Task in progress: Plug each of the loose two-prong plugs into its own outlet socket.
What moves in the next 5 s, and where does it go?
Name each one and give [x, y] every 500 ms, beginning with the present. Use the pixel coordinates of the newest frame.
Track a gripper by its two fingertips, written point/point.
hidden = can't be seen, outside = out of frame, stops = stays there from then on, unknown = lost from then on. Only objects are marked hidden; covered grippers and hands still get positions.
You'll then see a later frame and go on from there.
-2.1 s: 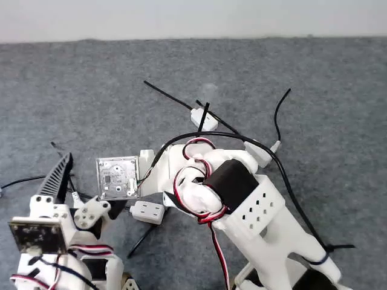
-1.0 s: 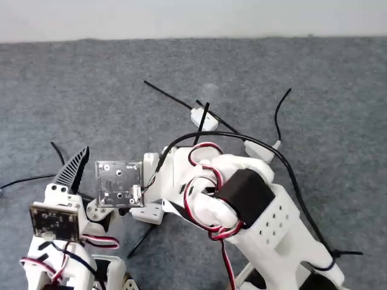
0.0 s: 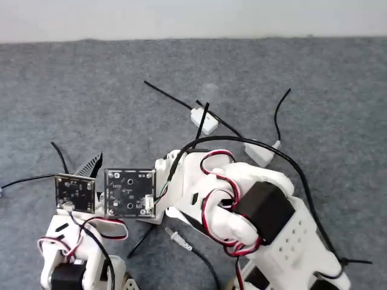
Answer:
left gripper: [102, 153]/[145, 182] [64, 155]/[124, 156] [47, 172]/[105, 161] [39, 176]/[98, 162] [39, 176]/[98, 162] [40, 177]/[98, 163] [40, 177]/[99, 163] [42, 176]/[100, 163] [45, 175]/[103, 163] [48, 173]/[107, 164] [54, 166]/[118, 169]
right gripper: [172, 210]/[190, 158] [163, 209]/[184, 175] [167, 222]/[190, 195] [171, 233]/[193, 210] [175, 240]/[193, 221] [175, 242]/[189, 228] [176, 244]/[185, 235] [174, 237]/[182, 229] [172, 228]/[179, 219] [169, 219]/[176, 211] [165, 213]/[172, 204]

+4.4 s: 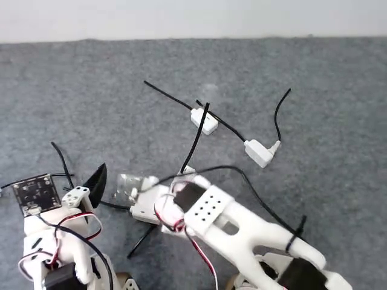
white two-prong plug: hidden hidden hidden hidden hidden hidden [174, 199] [172, 202] [168, 208] [166, 207] [166, 205]
left gripper: [47, 175]/[105, 163] [53, 167]/[116, 168] [59, 160]/[126, 172] [66, 156]/[134, 176] [73, 155]/[138, 179] [76, 156]/[137, 182] [72, 158]/[131, 183] [54, 167]/[114, 178] [17, 187]/[77, 168] [32, 180]/[51, 170] [35, 177]/[39, 174]
right gripper: [169, 221]/[177, 212] [166, 214]/[173, 205] [163, 208]/[170, 199] [161, 204]/[167, 195] [161, 205]/[167, 195] [165, 204]/[171, 194] [169, 204]/[175, 194] [169, 207]/[172, 197] [169, 213]/[164, 204] [169, 212]/[161, 204] [169, 210]/[161, 202]

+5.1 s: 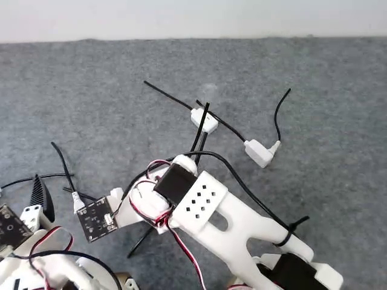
white two-prong plug: [166, 204] [160, 201] [153, 197] [145, 193] [142, 199] [140, 199] [141, 196] [140, 196] [139, 196] stops
white outlet socket: hidden hidden [148, 212] [148, 212] [148, 212] [148, 212] [148, 212] [147, 211] [146, 211] [144, 210] [138, 206]
right gripper: [169, 209]/[161, 201] [164, 205]/[155, 199] [158, 200]/[148, 196] [150, 196]/[140, 193] [147, 201]/[137, 199] [145, 200]/[135, 199] [146, 198]/[136, 196] [146, 198]/[136, 196] [144, 198]/[134, 196] [143, 198]/[133, 196] [143, 196]/[133, 192]

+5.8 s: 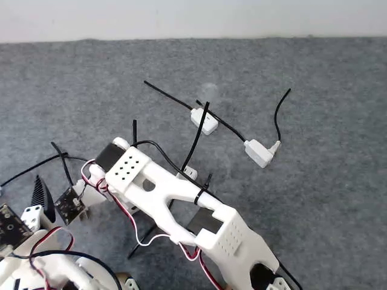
white two-prong plug: [138, 190] [136, 184] [140, 178] [148, 175] stops
white outlet socket: [129, 201] [122, 193] [122, 185] [129, 179] stops
left gripper: [35, 177]/[38, 175] [35, 177]/[38, 175] [21, 181]/[45, 170] [18, 179]/[78, 164] [54, 173]/[120, 179] [71, 177]/[133, 192] [83, 176]/[137, 189] [94, 183]/[143, 195] [92, 190]/[145, 202] stops
right gripper: [141, 194]/[133, 187] [139, 189]/[130, 178] [133, 167]/[131, 148] [145, 107]/[164, 82] [196, 105]/[228, 76] [239, 181]/[266, 151] [259, 190]/[284, 176] [262, 197]/[283, 184] [254, 209]/[270, 199] [259, 214]/[273, 204] [259, 215]/[272, 206]

